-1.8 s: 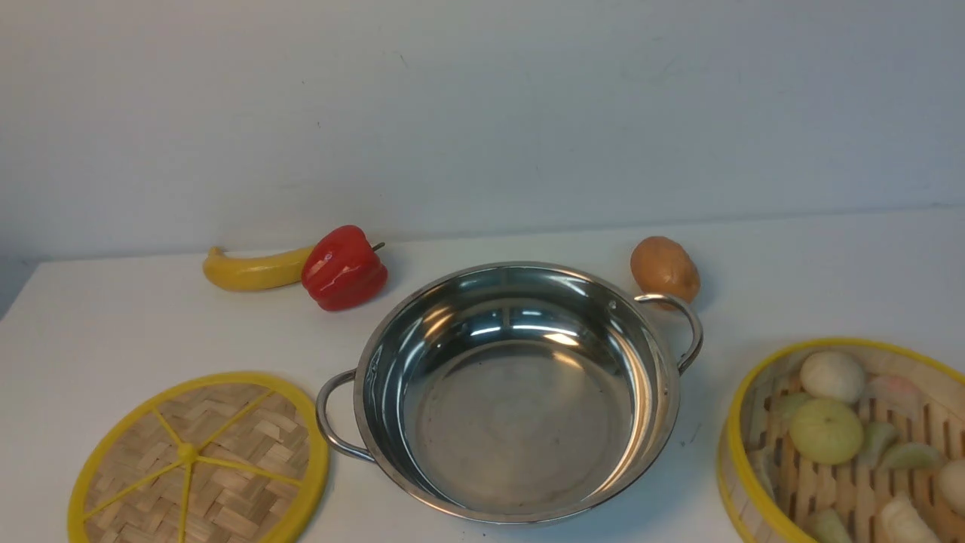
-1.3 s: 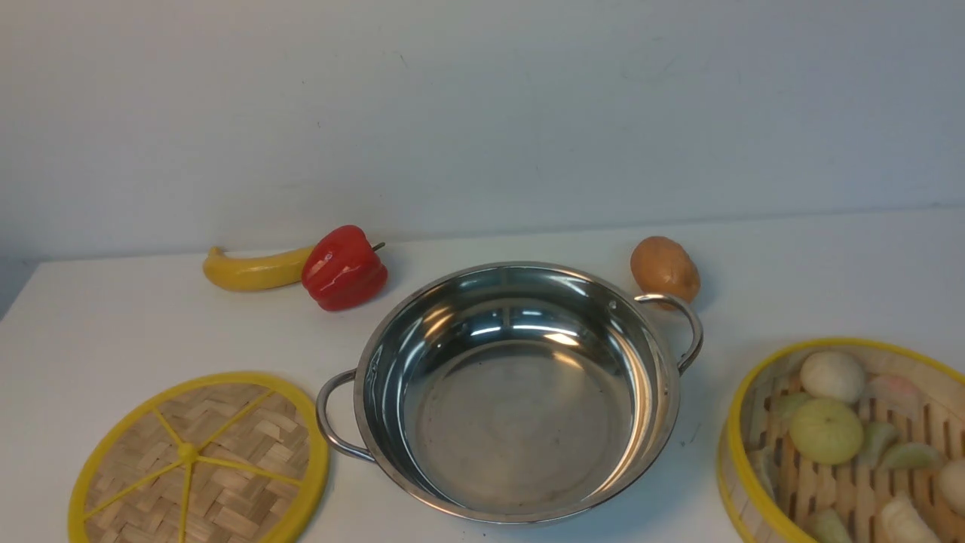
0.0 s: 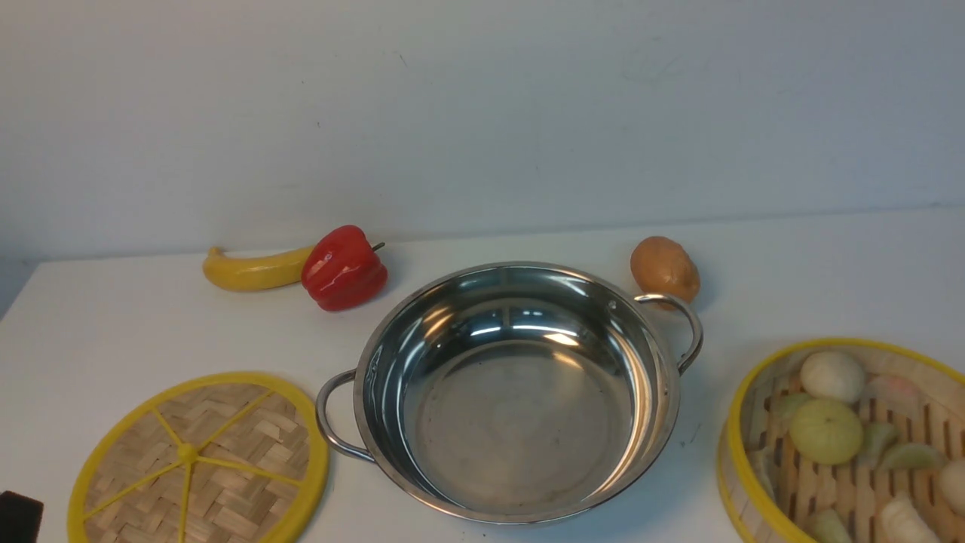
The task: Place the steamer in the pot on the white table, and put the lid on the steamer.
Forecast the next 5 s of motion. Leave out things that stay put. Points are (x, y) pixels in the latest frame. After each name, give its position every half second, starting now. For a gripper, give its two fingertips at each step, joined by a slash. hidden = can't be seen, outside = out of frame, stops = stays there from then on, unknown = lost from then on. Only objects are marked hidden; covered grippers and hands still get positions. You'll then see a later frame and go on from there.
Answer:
bamboo steamer with dumplings: (866, 462) (866, 462) (866, 462) (866, 462) (866, 462) (873, 450) (882, 382) (893, 276) (585, 278) (516, 371) (523, 388)
robot's left gripper: outside outside (40, 485)/(84, 481) (94, 495)/(132, 492) (96, 493)/(134, 490) (96, 493)/(134, 490) (96, 493)/(134, 490) (97, 493)/(136, 490) (108, 488)/(146, 484) stops
robot's right gripper: outside outside outside outside outside outside outside outside (700, 252)/(706, 252) (620, 333)/(626, 331) (626, 351)/(632, 350)

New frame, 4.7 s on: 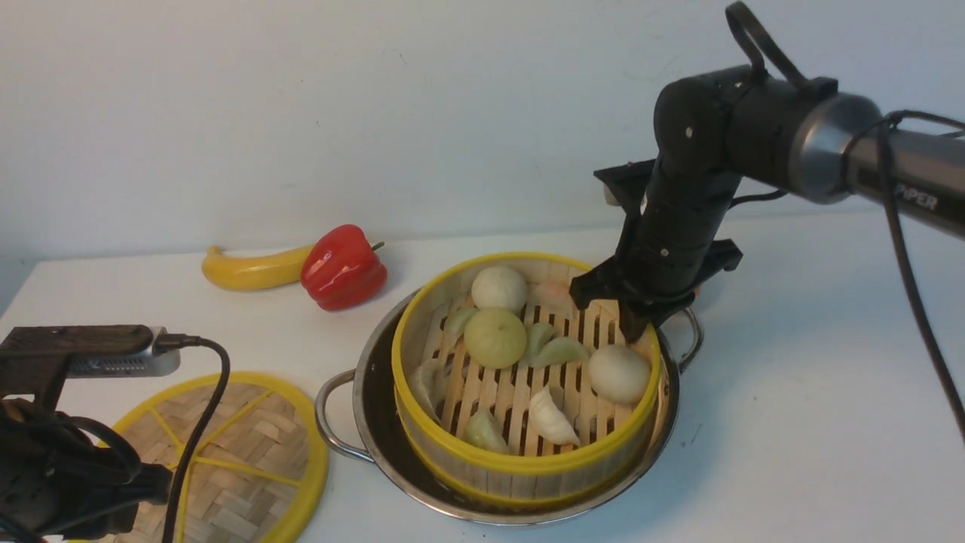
yellow-rimmed woven bamboo lid: (198, 469) (198, 469) (198, 469) (198, 469) (198, 469) (198, 469) (198, 467) (169, 452) (231, 425) (368, 396) (505, 367)
robot's left gripper: (113, 487)/(151, 483) (114, 487)/(152, 482) (115, 485)/(152, 481) (116, 478)/(153, 473) (144, 432)/(178, 427) (175, 421)/(206, 416) (193, 430)/(223, 426) (199, 428)/(215, 426) (152, 275)/(171, 276) (475, 259)/(490, 263) (520, 299)/(535, 303)
robot's right gripper: (628, 338)/(633, 336) (623, 359)/(629, 358) (619, 361)/(627, 359) (592, 253)/(624, 244) outside outside outside outside outside stops

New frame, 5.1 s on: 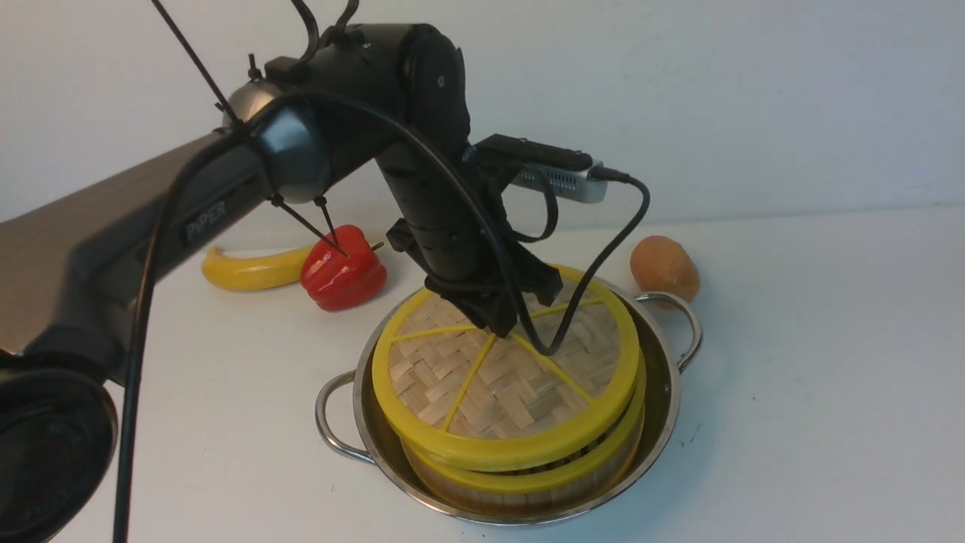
robot's left gripper: (520, 300)/(535, 304) (527, 309)/(542, 313) (528, 313)/(542, 317) (529, 314)/(543, 318) (532, 319)/(546, 323) (534, 322)/(549, 326) (531, 321)/(564, 331) (531, 180)/(586, 194) (333, 71)/(333, 71) (227, 325)/(228, 325) (115, 380)/(119, 382)

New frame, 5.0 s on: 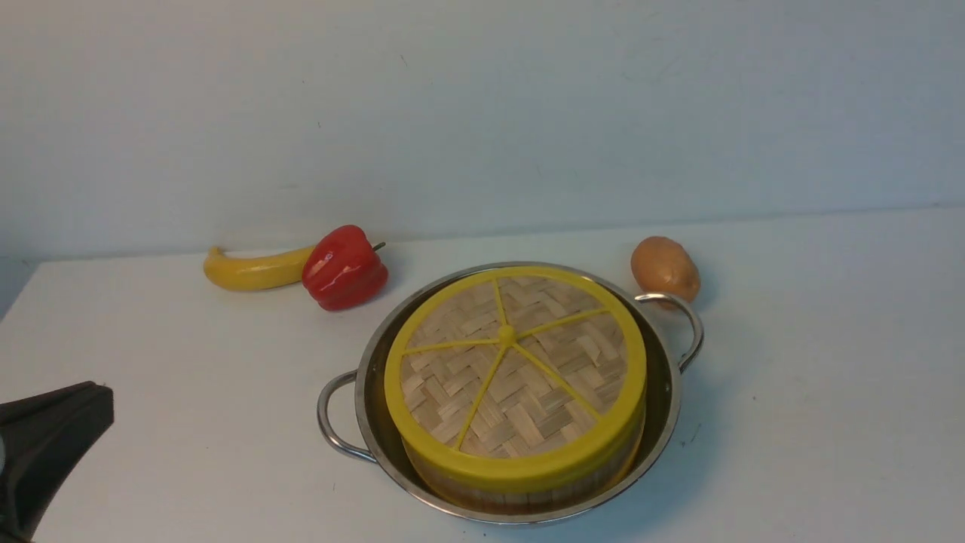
robot's left gripper: (115, 380)/(119, 382) (91, 381)/(97, 383) outside outside outside outside stops

